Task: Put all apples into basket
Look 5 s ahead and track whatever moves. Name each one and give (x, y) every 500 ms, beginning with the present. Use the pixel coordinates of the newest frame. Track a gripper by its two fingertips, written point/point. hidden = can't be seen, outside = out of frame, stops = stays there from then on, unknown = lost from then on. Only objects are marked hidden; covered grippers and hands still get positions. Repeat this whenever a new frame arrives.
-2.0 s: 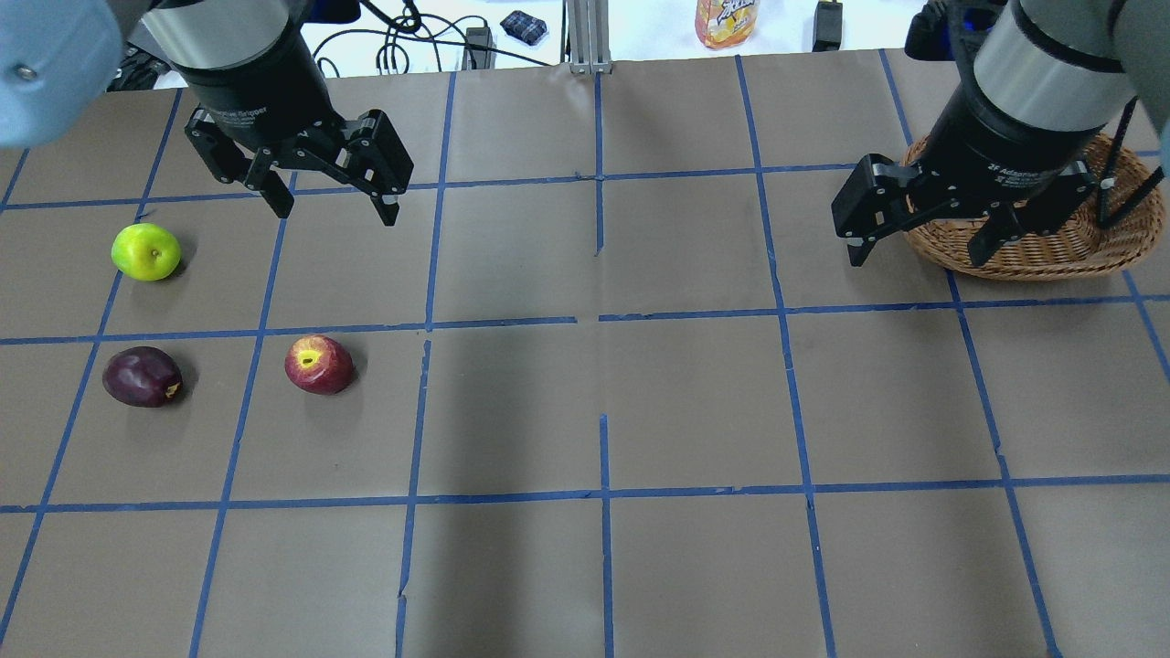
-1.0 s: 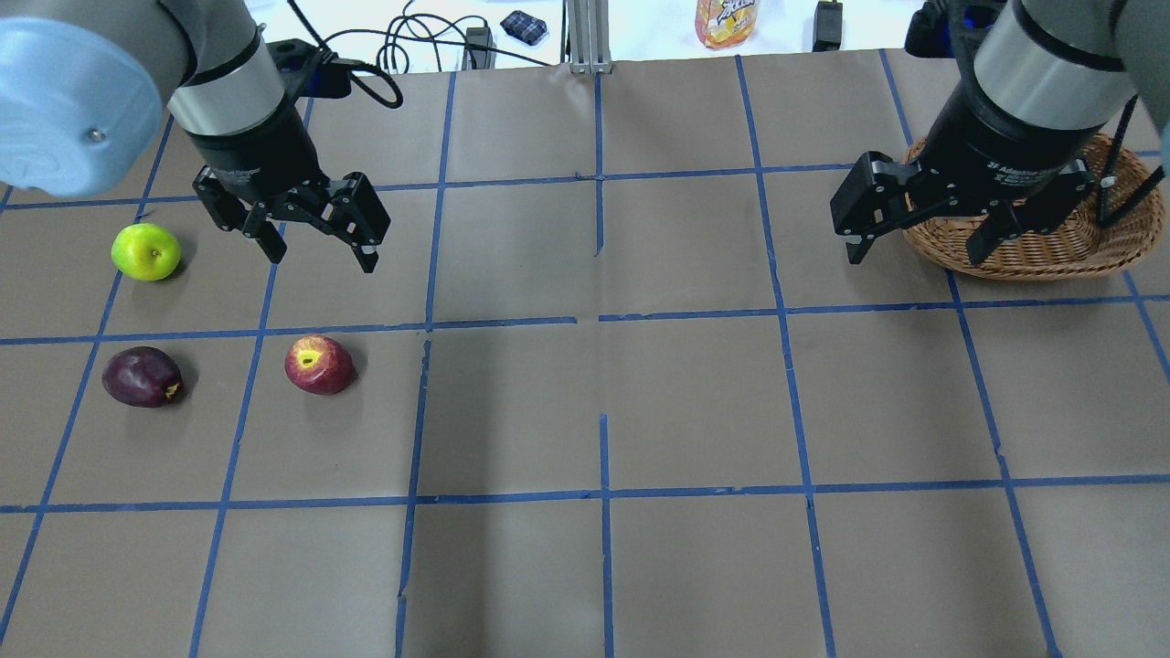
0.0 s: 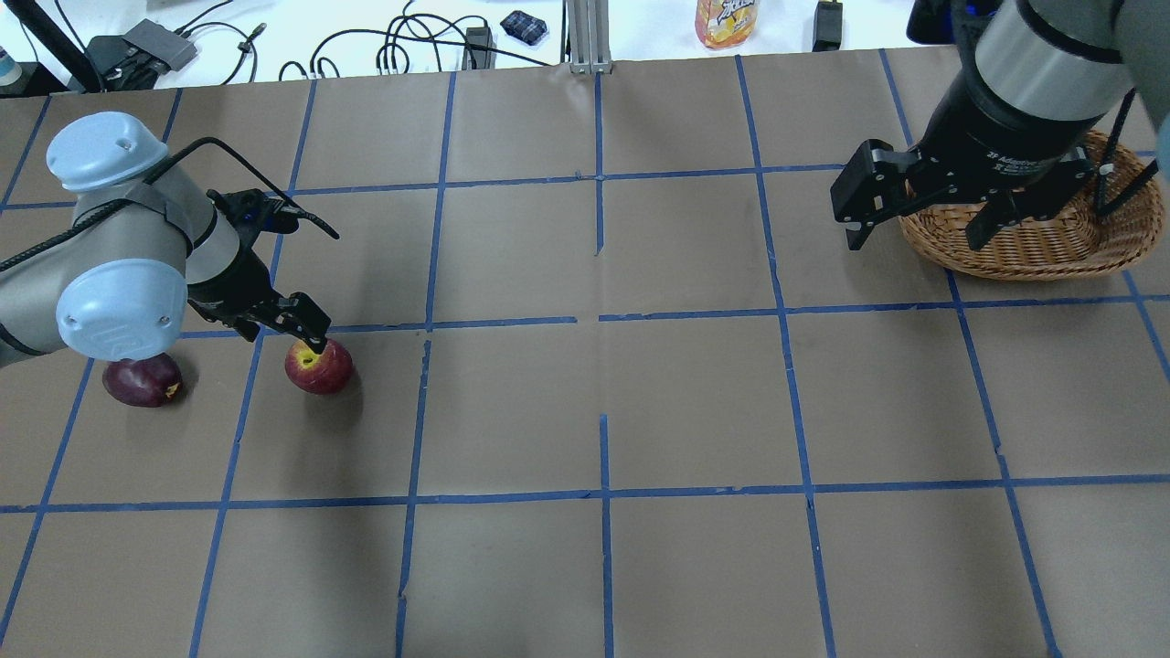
red apple: (318, 366) (318, 366) (319, 366) (322, 364) (338, 349) (436, 333) (562, 319) (609, 328) (620, 345) stops
robot's left gripper: (260, 337)/(321, 347) (278, 350)/(339, 354) (301, 369)/(359, 369) (310, 380)/(364, 379) (316, 359)/(366, 358) (433, 348)/(487, 344) (560, 328)/(616, 326) (587, 338)/(640, 337) (592, 346)/(655, 346) (561, 306)/(628, 304) (365, 272)/(436, 278)
robot's right gripper: (854, 241)/(964, 241) (853, 240)/(962, 240) (851, 253)/(959, 254) (850, 255)/(957, 256) (851, 256)/(958, 257) (850, 256)/(958, 256) (851, 255)/(958, 256) (851, 256)/(958, 256) (850, 255)/(957, 255) (850, 253)/(956, 254) (816, 242)/(912, 249)

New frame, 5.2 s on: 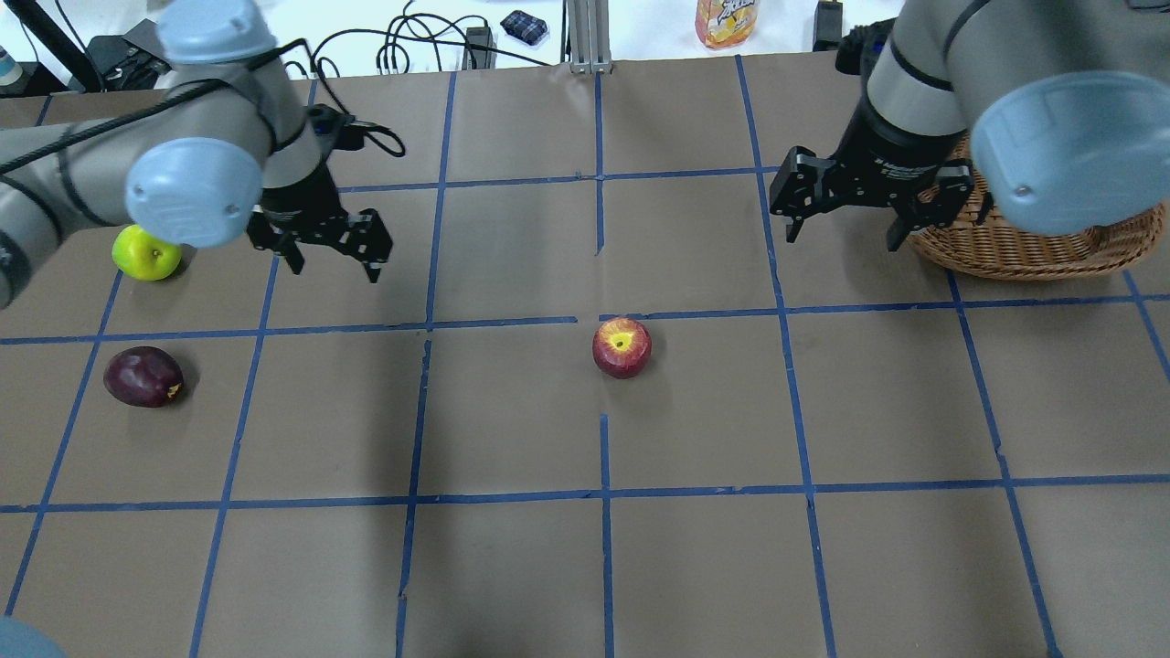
red apple: (622, 347) (622, 347) (622, 347) (622, 347) (622, 347) (663, 305) (707, 260) (794, 202) (979, 162) (1015, 181) (1020, 197)
dark purple apple: (143, 377) (143, 377) (143, 377) (143, 377) (141, 377) (144, 372) (147, 366) (150, 362) (133, 345) (147, 301) (255, 289)
robot's left gripper: (296, 270)/(366, 278) (127, 302)/(188, 313) (88, 341)/(152, 342) (83, 397)/(152, 371) (101, 405)/(168, 376) (109, 396)/(174, 367) (114, 377)/(179, 351) (121, 376)/(184, 352) (109, 356)/(165, 341) (109, 304)/(171, 298) (223, 264)/(284, 264)
robot's right gripper: (788, 236)/(880, 244) (679, 253)/(756, 263) (617, 292)/(687, 301) (595, 316)/(661, 326) (588, 334)/(653, 344) (584, 344)/(640, 352) (605, 315)/(660, 324) (760, 191)/(824, 202) (957, 156)/(1021, 152) (987, 184)/(1044, 180) (990, 197)/(1046, 193)

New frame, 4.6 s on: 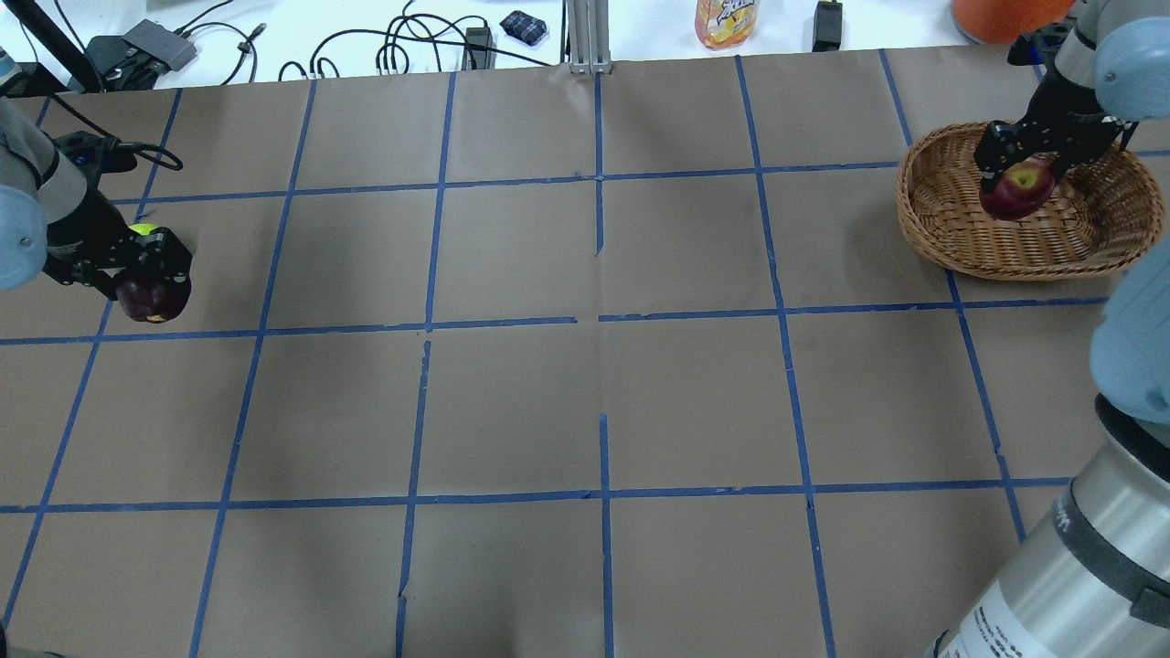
red apple: (1018, 186) (1020, 200) (1022, 213) (1024, 223) (1024, 223) (1024, 223) (1024, 223) hidden (1024, 223) stops
dark purple apple: (152, 291) (285, 289) (419, 287) (526, 289) (570, 301) (609, 313) stops
robot's left gripper: (122, 294)/(185, 289) (263, 262)/(323, 262) (403, 276)/(462, 275) (513, 293)/(572, 290) (573, 313)/(629, 313) (568, 309)/(633, 308) (457, 257)/(525, 256) (254, 230)/(318, 237) (121, 218)/(176, 233) (80, 226)/(128, 239) (108, 238)/(149, 247)
robot's right gripper: (989, 187)/(1046, 183) (993, 196)/(1048, 192) (1008, 186)/(1079, 183) (1015, 170)/(1090, 169) (967, 155)/(1045, 162) (909, 155)/(988, 162) (818, 159)/(896, 162) (655, 203)/(728, 209) (591, 261)/(658, 268) (586, 298)/(651, 305) (582, 311)/(645, 318)

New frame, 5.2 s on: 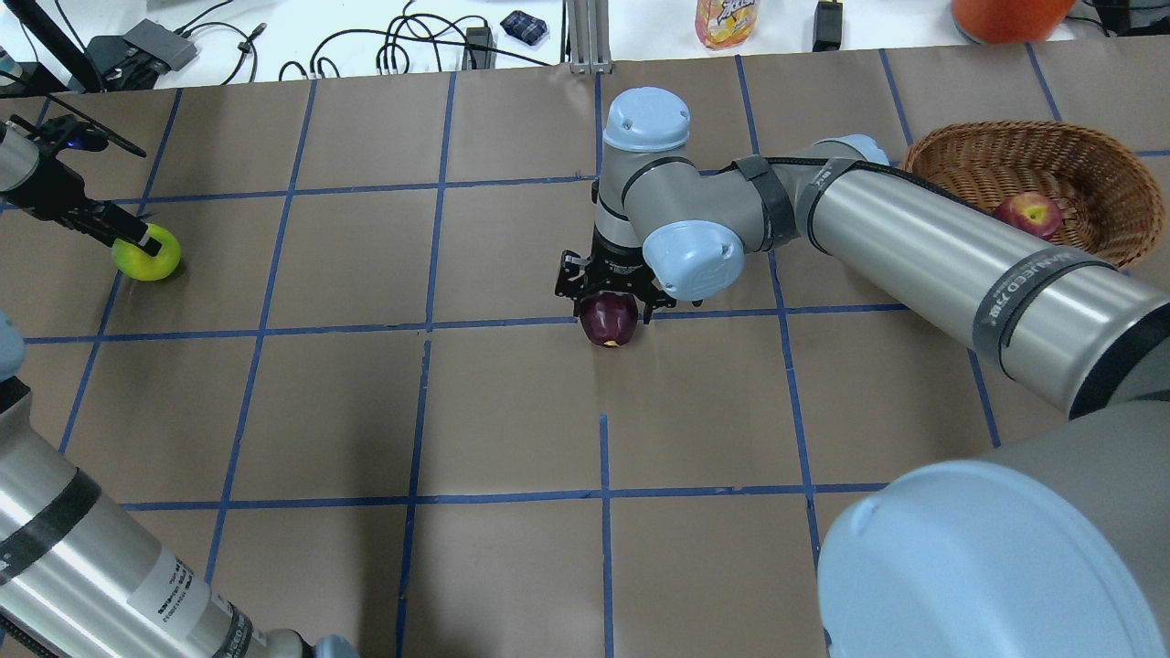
dark purple apple: (609, 313) (612, 299) (722, 209) (930, 167) (1088, 166) (1121, 187) (1118, 199) (1109, 211) stops
green apple: (146, 252) (143, 249) (167, 219) (309, 215) (477, 234) (579, 273) (605, 294) stops
robot's left gripper: (115, 242)/(155, 250) (134, 250)/(165, 254) (149, 223)/(184, 224) (273, 212)/(319, 208) (464, 237)/(515, 229) (572, 281)/(620, 270) (570, 282)/(632, 273) (489, 237)/(557, 239) (366, 209)/(443, 218) (290, 198)/(375, 207) (255, 206)/(343, 213)
robot's right gripper: (580, 312)/(643, 319) (584, 300)/(639, 306) (686, 201)/(745, 214) (923, 142)/(989, 148) (1067, 166)/(1132, 165) (1098, 193)/(1161, 191) (1090, 194)/(1152, 194) (1072, 166)/(1148, 163) (891, 137)/(968, 143) (679, 179)/(746, 204) (583, 242)/(643, 265)

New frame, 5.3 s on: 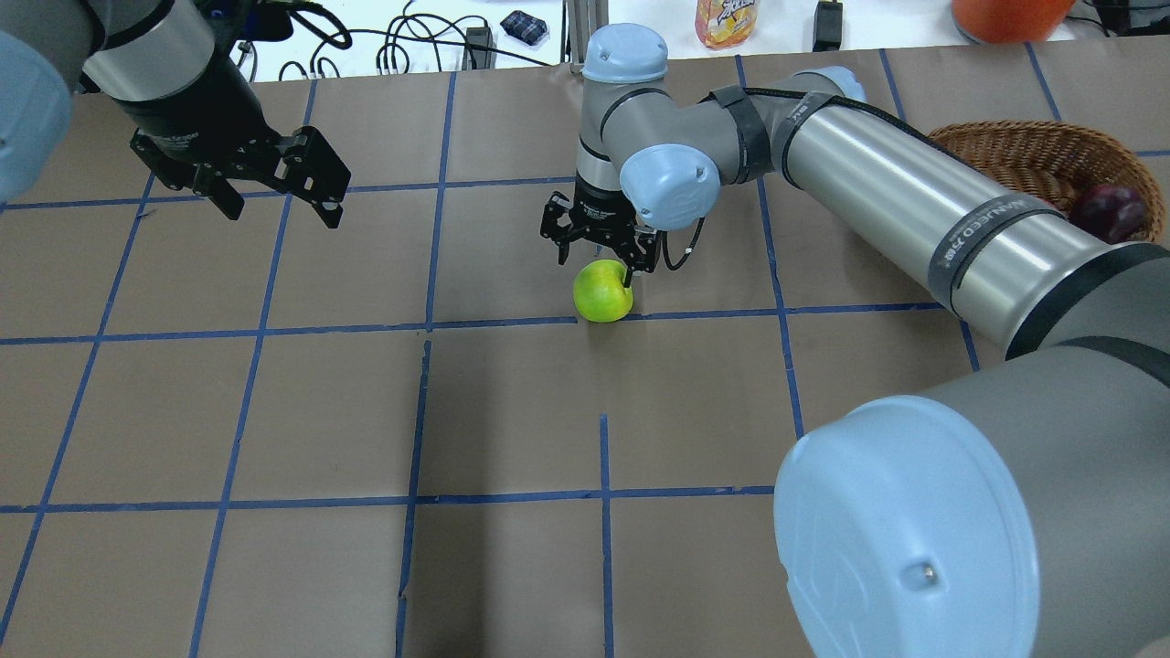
green apple: (603, 291) (599, 288) (608, 271) (764, 186) (913, 184) (999, 188) (981, 209) (963, 223) stops
robot's left gripper: (244, 214)/(335, 221) (243, 225)/(334, 232) (250, 227)/(340, 233) (247, 227)/(340, 229) (248, 237)/(341, 237) (252, 236)/(347, 239) (257, 236)/(352, 239) stops
robot's right gripper: (567, 262)/(627, 283) (567, 285)/(623, 303) (583, 271)/(631, 286) (737, 186)/(792, 202) (938, 168)/(1001, 176) (968, 190)/(1027, 198) (961, 181)/(1035, 193) (959, 152)/(1045, 166) (854, 149)/(948, 166) (828, 221)/(933, 230) (854, 257)/(961, 261)

